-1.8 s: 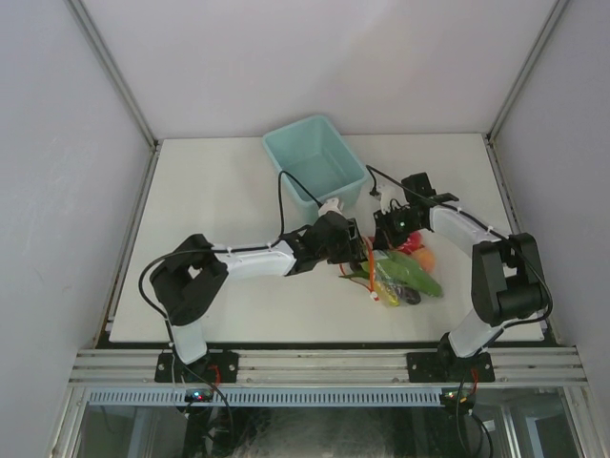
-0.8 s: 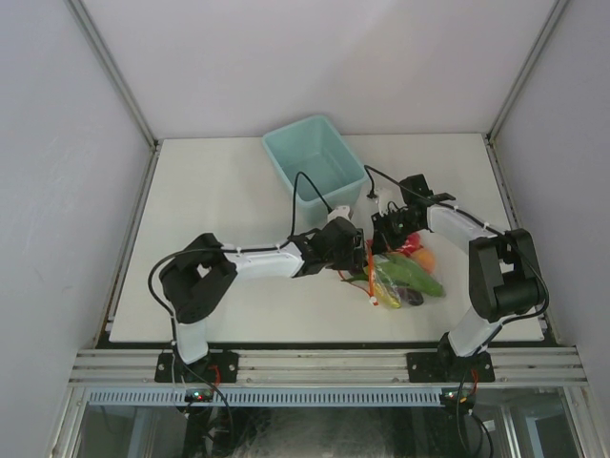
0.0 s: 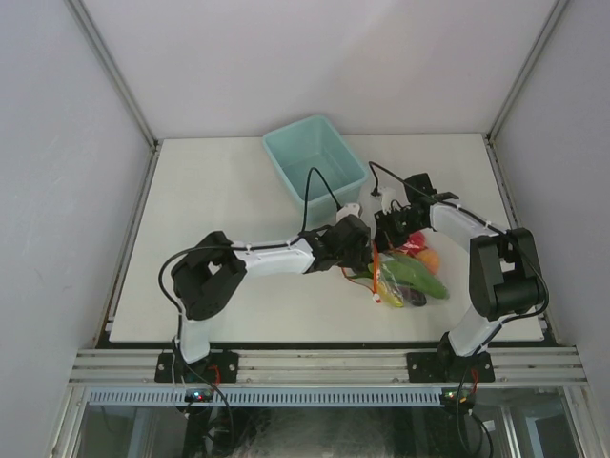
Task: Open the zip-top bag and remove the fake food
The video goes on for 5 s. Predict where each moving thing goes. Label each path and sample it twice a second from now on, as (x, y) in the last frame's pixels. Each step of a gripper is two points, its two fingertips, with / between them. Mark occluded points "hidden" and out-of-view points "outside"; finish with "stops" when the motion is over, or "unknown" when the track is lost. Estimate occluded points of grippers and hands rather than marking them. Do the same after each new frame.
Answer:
yellow fake banana: (386, 287) (384, 290) (381, 292) (383, 293) (384, 295) (387, 297) stops
robot's left gripper: (352, 259)/(369, 259) (334, 261)/(351, 262) (336, 262)/(343, 262) (343, 262)/(354, 262) (347, 275)/(365, 276) (351, 272)/(372, 284) (353, 267)/(368, 278) (333, 261)/(349, 268) (307, 235)/(325, 239) (280, 193)/(300, 192) (294, 168)/(315, 167)
robot's right gripper: (371, 252)/(372, 252) (369, 255)/(370, 254) (368, 255)/(369, 255) (368, 257)/(368, 256) (365, 260)/(366, 260) (364, 264)/(365, 263) (365, 264)/(365, 264) (366, 261)/(366, 260) (369, 252)/(369, 252) (378, 245)/(378, 245) (382, 242)/(382, 241)

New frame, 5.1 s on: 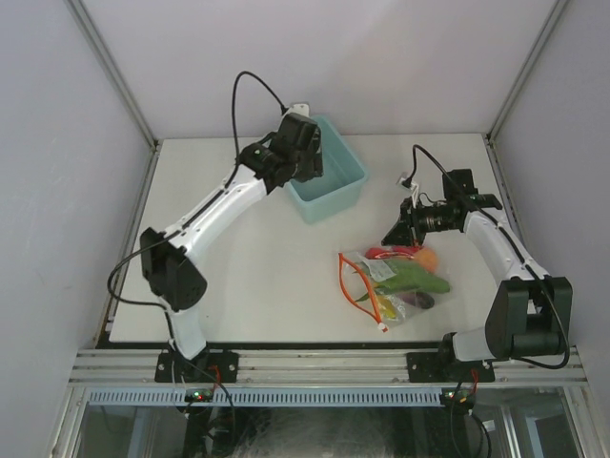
small dark round fake fruit: hidden (307, 181) (307, 185) (306, 186) (328, 186) (319, 193) (310, 197) stops
robot's left gripper: (296, 167)/(317, 167) (299, 173)/(319, 176) (301, 179)/(320, 182) (299, 179)/(319, 182) (293, 178)/(323, 182) (293, 174)/(323, 177) (283, 176)/(315, 177) (268, 202)/(295, 202) (275, 236)/(293, 232) (298, 261)/(313, 258) (319, 286)/(330, 286)
robot's right gripper: (383, 241)/(383, 241) (384, 242)/(384, 242) (384, 242)/(384, 241) (384, 242)/(384, 241) (384, 242)/(384, 241) (384, 242)/(384, 241) (384, 241)/(385, 239) (387, 248)/(388, 245) (391, 267)/(391, 261) (393, 281)/(391, 270) (402, 298)/(399, 288)

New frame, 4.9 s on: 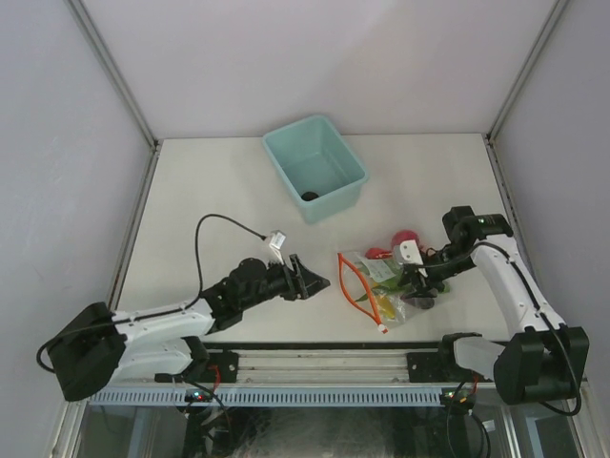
clear zip-top bag with orange zipper: (396, 281) (396, 281) (396, 279) (396, 278) (396, 275) (395, 273) (392, 271) (389, 269) stops
green fake leafy vegetable: (404, 278) (404, 278) (404, 278) (404, 277) (404, 276) (403, 275) (401, 273) (396, 271) (388, 270) (378, 270) (356, 269)
yellow fake banana: (384, 302) (384, 302) (384, 301) (383, 300) (382, 297) (379, 295) (375, 292) (369, 289) (362, 287) (357, 285) (355, 280)
purple fake eggplant: (417, 299) (417, 299) (417, 299) (417, 298) (416, 297) (413, 296) (410, 295) (405, 294) (399, 294) (393, 293) (378, 289)
red fake chili pepper: (386, 253) (386, 253) (386, 252) (386, 251) (386, 249) (386, 247) (385, 245) (383, 243) stops
robot's left gripper: (316, 282)/(328, 282) (345, 289)/(354, 291) (365, 291)/(373, 291) (375, 274)/(382, 271) (378, 271)/(383, 268) (379, 273)/(386, 268) (385, 270)/(391, 266) (386, 266)/(386, 266) (378, 266)/(378, 266) (369, 269)/(369, 269) (348, 271)/(348, 271)
robot's right gripper: (401, 297)/(397, 286) (421, 291)/(418, 269) (408, 279)/(405, 257) (399, 273)/(398, 265) (399, 267)/(399, 266) (398, 259)/(398, 259) (395, 259)/(395, 259) (404, 253)/(407, 243) (408, 246)/(423, 239) stops

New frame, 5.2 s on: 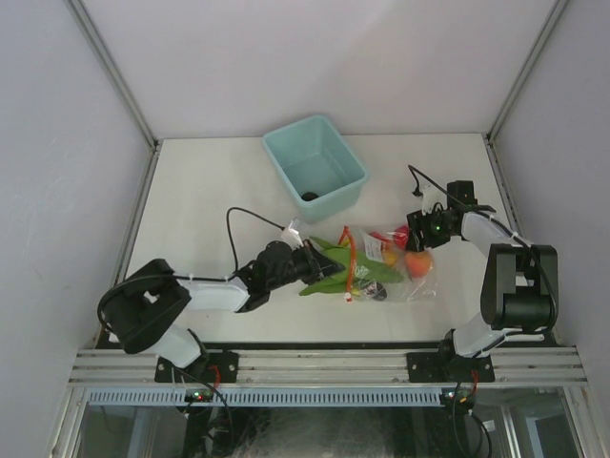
green fake leafy vegetable: (348, 268) (334, 261) (318, 259) (297, 243) (285, 214) (291, 182) (310, 161) (318, 162) (306, 171) (301, 170) (299, 168)
yellow fake banana: (355, 279) (352, 274) (347, 272) (349, 268) (350, 266) (351, 266) (352, 265) stops
purple fake eggplant: (373, 287) (370, 282) (368, 282) (378, 276) (382, 274) stops
robot's left gripper: (343, 267)/(343, 267) (331, 257)/(331, 257) (314, 256)/(314, 256) (301, 246)/(301, 246) (290, 212)/(290, 212) (295, 175)/(295, 175) (309, 153)/(309, 153) (320, 156)/(320, 156) (308, 163)/(330, 151) (279, 124)/(306, 115) (240, 137)/(266, 134)
robot's right gripper: (408, 248)/(422, 243) (411, 247)/(425, 242) (411, 247)/(425, 242) (411, 248)/(426, 243) (411, 248)/(426, 243) (411, 248)/(428, 242) (414, 248)/(430, 243) (415, 248)/(432, 243) (416, 247)/(433, 243) (419, 245)/(436, 240) (424, 236)/(441, 228)

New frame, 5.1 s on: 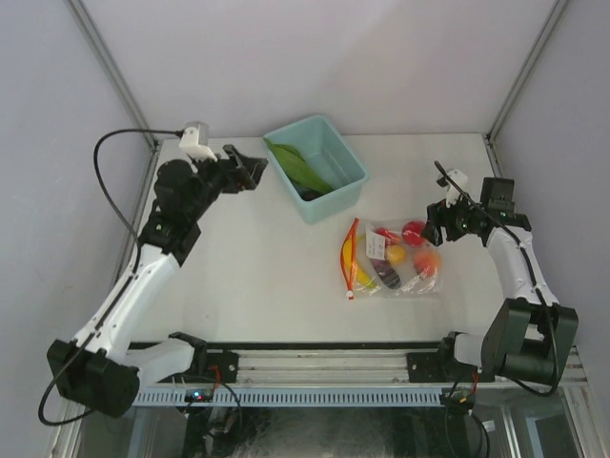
robot's left gripper: (241, 160)/(265, 158) (252, 213)/(270, 218) (285, 245)/(301, 255) (302, 258)/(316, 274) (325, 262)/(333, 269) (346, 265)/(347, 265) (350, 261)/(356, 258) (343, 260)/(358, 254) (348, 258)/(357, 255) (344, 265)/(353, 262) (340, 262)/(349, 260)
robot's right gripper: (422, 233)/(439, 223) (400, 241)/(408, 222) (392, 270)/(392, 248) (389, 284)/(385, 260) (388, 285)/(385, 265) (389, 269)/(392, 254) (390, 262)/(395, 250) stops

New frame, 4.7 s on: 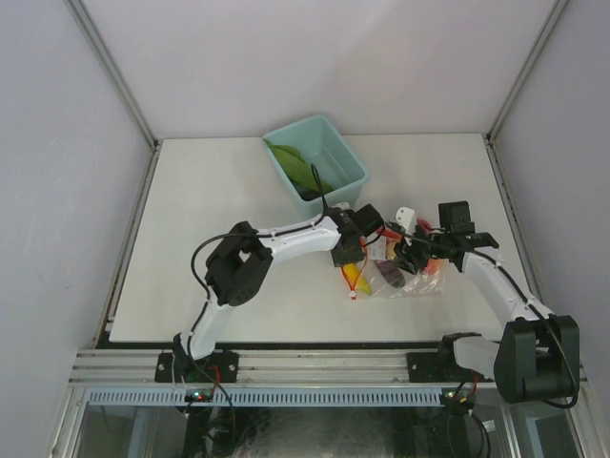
yellow fake banana: (354, 268) (344, 265) (337, 273) (309, 271) (285, 262) (277, 246) (293, 230) (313, 221) (320, 197) (327, 169) (324, 155)
robot's left gripper: (344, 265)/(352, 262) (337, 261)/(345, 258) (333, 268)/(340, 267) (303, 270)/(311, 271) (276, 253)/(285, 254) (269, 240)/(275, 238) (286, 225)/(291, 222) (310, 216)/(315, 214) (313, 215)/(322, 211) (278, 222)/(296, 215) (255, 242)/(277, 233)
robot's right gripper: (391, 263)/(396, 251) (393, 265)/(398, 253) (393, 265)/(398, 253) (393, 265)/(398, 253) (389, 270)/(394, 255) (370, 270)/(370, 253) (341, 252)/(342, 240) (319, 249)/(323, 243) (319, 247)/(321, 244) (327, 195)/(332, 191) (329, 167)/(336, 163)

